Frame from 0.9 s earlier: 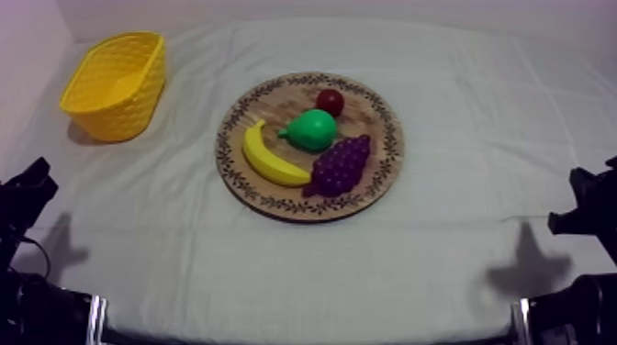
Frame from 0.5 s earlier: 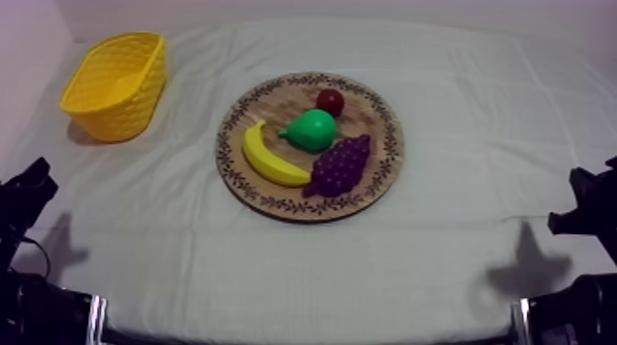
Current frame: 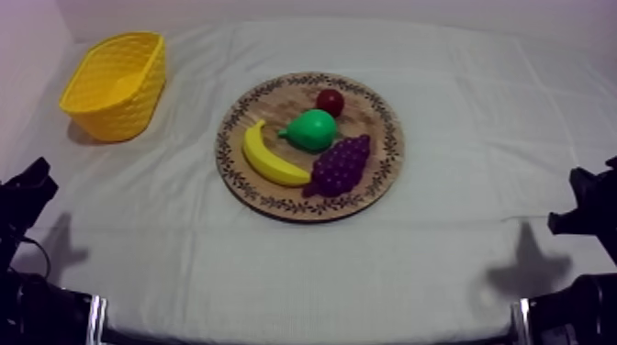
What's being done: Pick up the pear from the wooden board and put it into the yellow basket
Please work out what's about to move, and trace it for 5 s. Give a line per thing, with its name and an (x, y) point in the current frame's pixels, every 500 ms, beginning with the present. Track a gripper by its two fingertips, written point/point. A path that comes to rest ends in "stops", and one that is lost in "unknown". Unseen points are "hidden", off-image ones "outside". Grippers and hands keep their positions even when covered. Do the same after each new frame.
robot's left gripper: (47, 166)/(47, 166) (48, 164)/(48, 164) (14, 111)/(14, 111) outside outside outside (255, 40)/(258, 46) (260, 50)/(284, 100) (277, 84)/(299, 139) (298, 105)/(317, 155) (308, 112)/(326, 160)

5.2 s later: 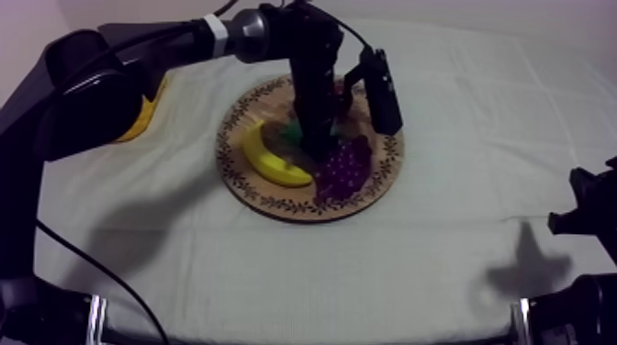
green pear: (313, 129) (295, 120) (243, 63) (146, 3) (89, 18) (97, 58) (118, 80) (114, 86) stops
small red fruit: (338, 95) (337, 104) (328, 103) (335, 102) stops
robot's left gripper: (309, 115)/(326, 159) (298, 113)/(312, 145) (248, 57)/(273, 88) outside (84, 10)/(114, 14) (93, 51)/(123, 56) (78, 47)/(120, 55) (49, 8)/(90, 9) (12, 43)/(30, 40) (27, 117)/(29, 117) (55, 168)/(55, 168)

